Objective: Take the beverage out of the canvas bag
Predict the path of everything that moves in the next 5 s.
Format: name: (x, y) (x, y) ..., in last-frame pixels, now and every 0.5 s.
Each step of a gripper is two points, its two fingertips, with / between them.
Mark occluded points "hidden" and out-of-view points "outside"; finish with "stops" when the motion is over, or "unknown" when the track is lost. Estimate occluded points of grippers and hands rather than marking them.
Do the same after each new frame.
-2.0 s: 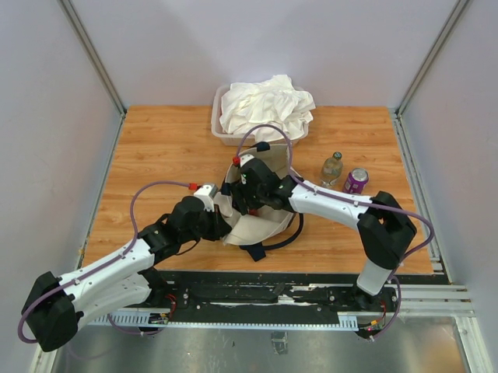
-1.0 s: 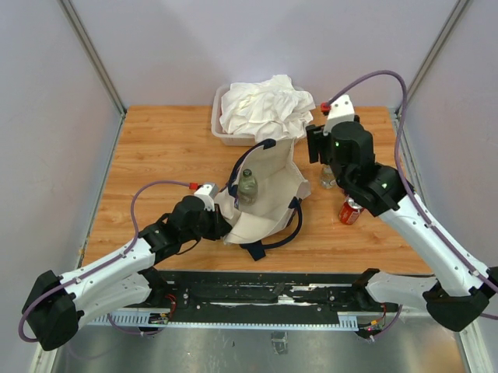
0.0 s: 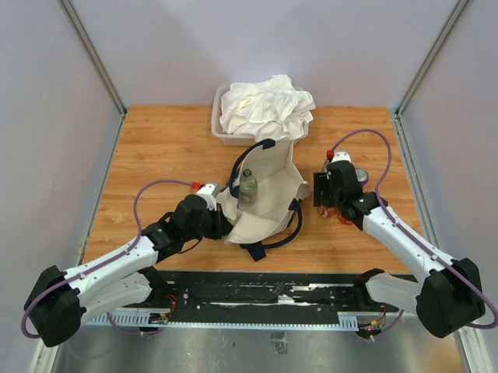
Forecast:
robot's right gripper: (317, 195)/(337, 193) (316, 192)/(335, 193) (315, 190)/(340, 190) (307, 167)/(322, 163) (279, 168)/(281, 167) (249, 187)/(266, 174) (239, 186)/(256, 173) (238, 182)/(249, 173) (243, 181)/(254, 171) (245, 165)/(246, 165) (242, 166)/(245, 164)

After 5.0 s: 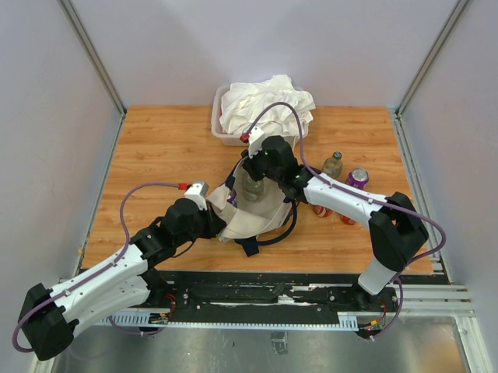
clear glass bottle: (253, 184) (253, 185) (253, 185) (260, 184) (276, 165) (312, 166) (348, 207) (340, 223) (335, 227) stops
robot's right gripper: (242, 166)/(245, 164) (244, 172)/(251, 167) (246, 173)/(251, 169) (250, 172)/(256, 167) (260, 154)/(267, 149) (330, 134)/(340, 131) (349, 188)/(358, 186) (339, 209)/(348, 207) (336, 209)/(344, 209) (330, 208)/(358, 210) (319, 167)/(337, 166)

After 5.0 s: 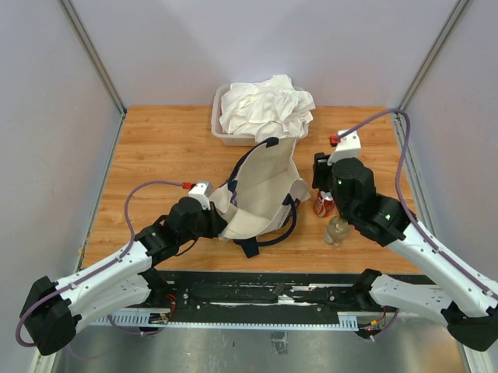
cream canvas bag: (261, 192) (258, 192) (254, 190) (252, 189) (250, 188) (249, 187) (248, 187) stops
purple soda can: (230, 200) (230, 200) (230, 198) hidden hidden hidden hidden (225, 198) (225, 198) (229, 198) (241, 194)
robot's left gripper: (226, 222)/(226, 222) (224, 221)/(224, 221) (221, 220)/(221, 220) (220, 218)/(220, 218) (218, 216)/(219, 217) stops
robot's right gripper: (315, 165)/(330, 162) (259, 178)/(264, 175) (233, 198)/(250, 186) (224, 195)/(242, 183) (217, 194)/(237, 181) (213, 199)/(231, 185) (209, 203)/(226, 187) (209, 206)/(226, 190) (209, 206)/(226, 190) (212, 204)/(224, 192) (225, 197)/(237, 183)

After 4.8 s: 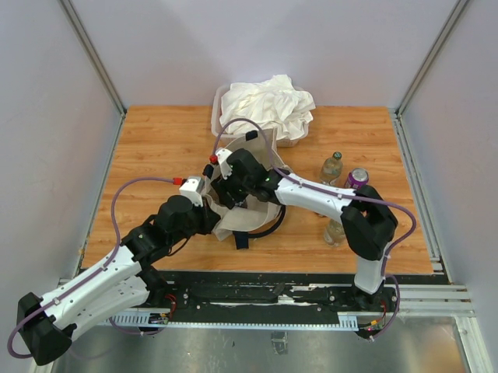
cream canvas bag: (246, 186) (244, 182) (244, 179) (244, 177) (244, 175) stops
purple soda can: (237, 199) (249, 185) hidden hidden (306, 220) stops
robot's left gripper: (219, 215)/(219, 215) (214, 208)/(215, 208) (210, 203)/(211, 203) (208, 200)/(209, 200) (205, 198)/(210, 198) (196, 197)/(216, 196) (190, 195)/(216, 194) (177, 182)/(204, 180) (162, 169)/(192, 164) (127, 167)/(154, 154) (129, 171)/(155, 158)
robot's right gripper: (220, 201)/(233, 188) (231, 182)/(245, 167) (277, 160)/(298, 147) (287, 202)/(306, 191) (292, 213)/(309, 206) (292, 213)/(310, 208) (287, 212)/(313, 205) (294, 178)/(323, 171) (374, 147)/(402, 159) (393, 147)/(422, 162) (393, 148)/(421, 162)

